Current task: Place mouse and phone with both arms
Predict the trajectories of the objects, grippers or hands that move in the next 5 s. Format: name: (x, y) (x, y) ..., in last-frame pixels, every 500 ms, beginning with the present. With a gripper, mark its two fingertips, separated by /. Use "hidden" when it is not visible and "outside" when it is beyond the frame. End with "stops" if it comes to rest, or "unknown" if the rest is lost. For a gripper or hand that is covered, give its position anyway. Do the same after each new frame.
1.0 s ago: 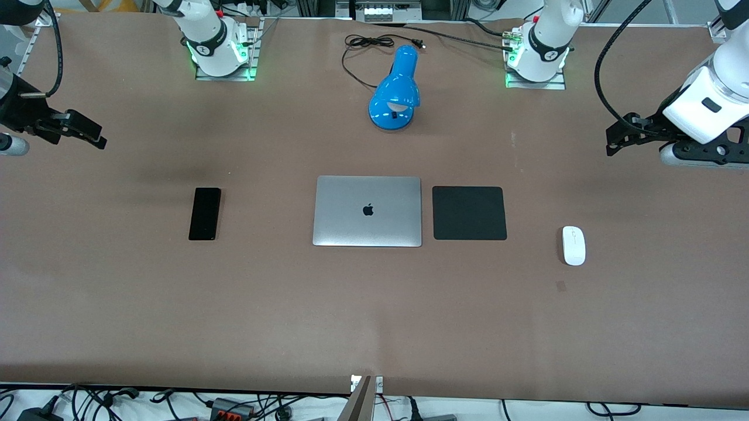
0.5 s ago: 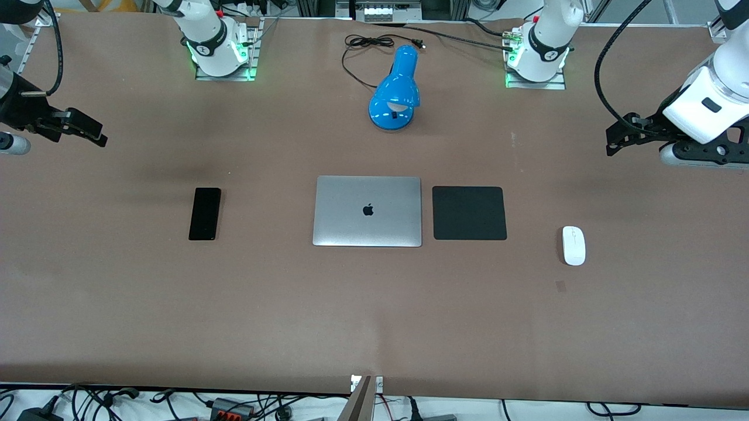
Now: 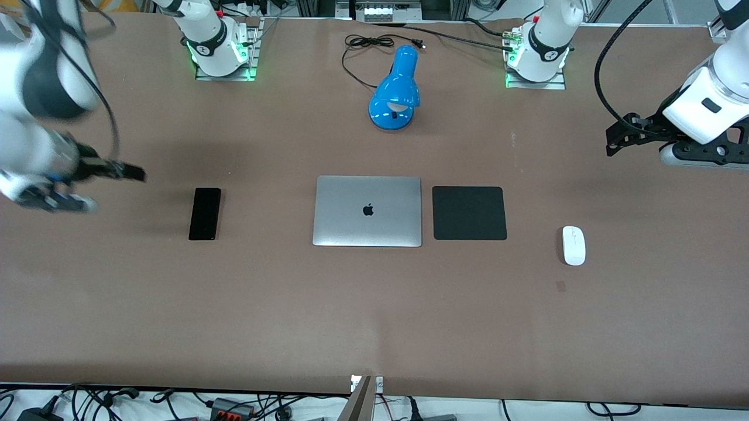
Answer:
black phone: (205, 214) (205, 214) (205, 214) (205, 214) (205, 214) (220, 212) (252, 209) (269, 208) (274, 209) (278, 208) (280, 207)
white computer mouse: (573, 246) (573, 246) (573, 246) (573, 246) (573, 246) (573, 246) (572, 246) (554, 238) (509, 226) (484, 222) (485, 222)
robot's left gripper: (609, 153)/(658, 155) (597, 161)/(643, 163) (582, 202)/(622, 202) (586, 245)/(621, 242) (563, 245)/(594, 244) (556, 242)/(587, 242) (558, 242)/(579, 242) (552, 238)/(572, 239) (481, 219)/(501, 220) (475, 220)/(494, 221) (475, 220)/(494, 220)
robot's right gripper: (105, 173)/(142, 177) (175, 205)/(206, 207) (184, 205)/(214, 208) (188, 203)/(218, 206) (190, 204)/(218, 207) (202, 207)/(226, 208) (246, 199)/(270, 199) (257, 200)/(281, 201) (261, 201)/(284, 203) (267, 198)/(292, 200) (226, 208)/(258, 214)

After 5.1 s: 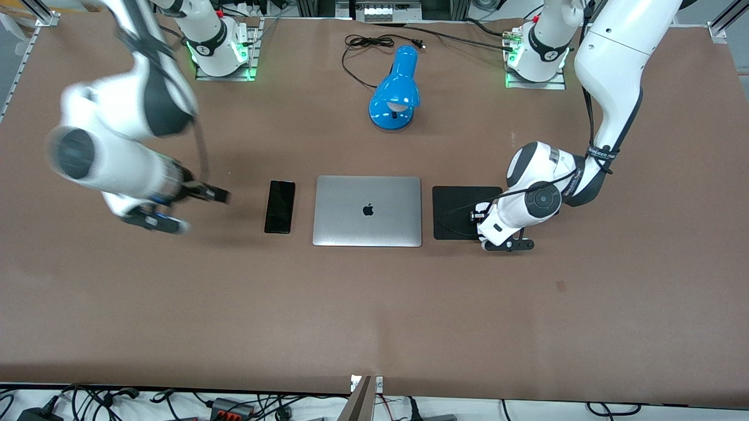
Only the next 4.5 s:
robot's left gripper: (474, 219)/(494, 218) (468, 220)/(498, 217) (494, 229)/(528, 229) (538, 238)/(576, 242) (591, 208)/(635, 212) (643, 175)/(688, 179) (646, 175)/(693, 178) (641, 152)/(687, 155) (634, 154)/(681, 156) (631, 151)/(678, 153)
robot's right gripper: (192, 191)/(226, 199) (133, 147)/(171, 153) (99, 124)/(140, 130) (53, 107)/(101, 107) outside/(44, 123) (15, 150)/(60, 164) (50, 146)/(98, 153) (23, 127)/(73, 132) (51, 152)/(96, 157) (63, 153)/(109, 155)

